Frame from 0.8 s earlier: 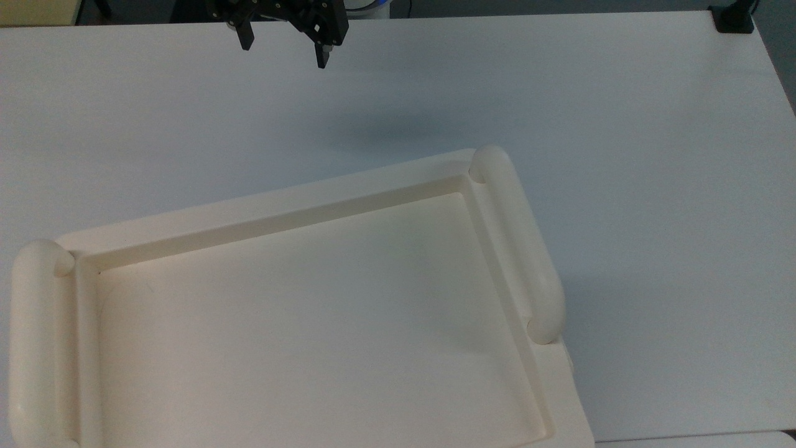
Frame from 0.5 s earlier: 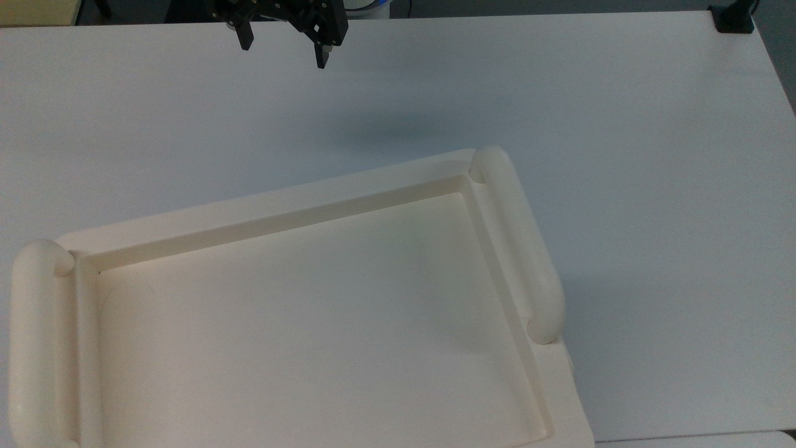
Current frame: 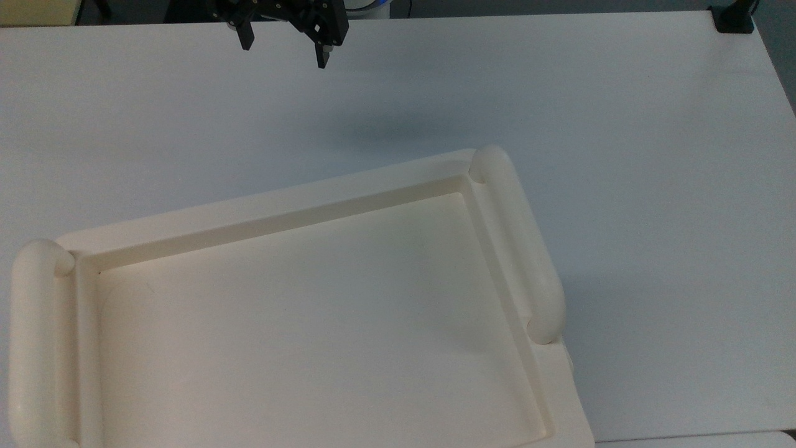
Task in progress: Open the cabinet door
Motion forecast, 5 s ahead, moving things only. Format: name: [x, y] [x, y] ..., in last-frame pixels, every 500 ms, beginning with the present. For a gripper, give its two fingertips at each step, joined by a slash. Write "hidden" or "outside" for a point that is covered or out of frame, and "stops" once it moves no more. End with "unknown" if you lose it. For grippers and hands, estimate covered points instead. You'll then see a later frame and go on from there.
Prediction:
gripper: [257, 51]/[324, 67] [260, 52]/[327, 68] [271, 52]/[338, 67] [272, 67]/[340, 81] [303, 117]/[379, 120] [349, 168]/[430, 166] [352, 194]/[434, 192] [387, 220]/[451, 221] [401, 228]/[423, 229] stops

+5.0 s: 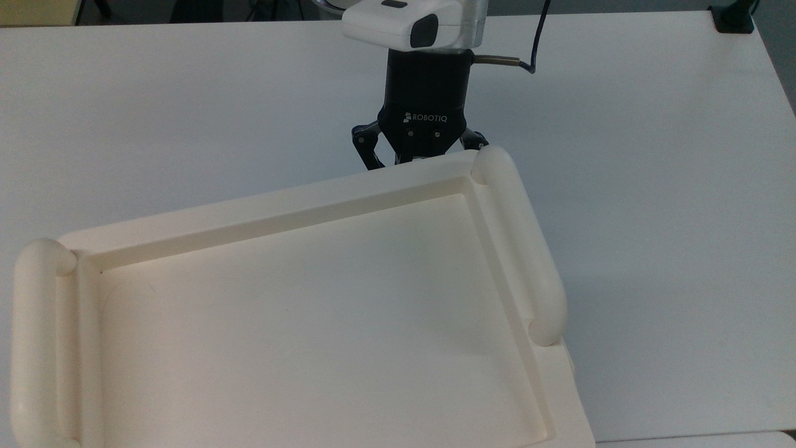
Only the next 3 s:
cream cabinet door: hidden [288, 219] [258, 191] [232, 173] [217, 169] [210, 168] [209, 167]
gripper: [401, 226]/[419, 226] [374, 169]/[390, 169] [282, 97]/[334, 97] [201, 3]/[273, 9] [203, 0]/[274, 17] stops

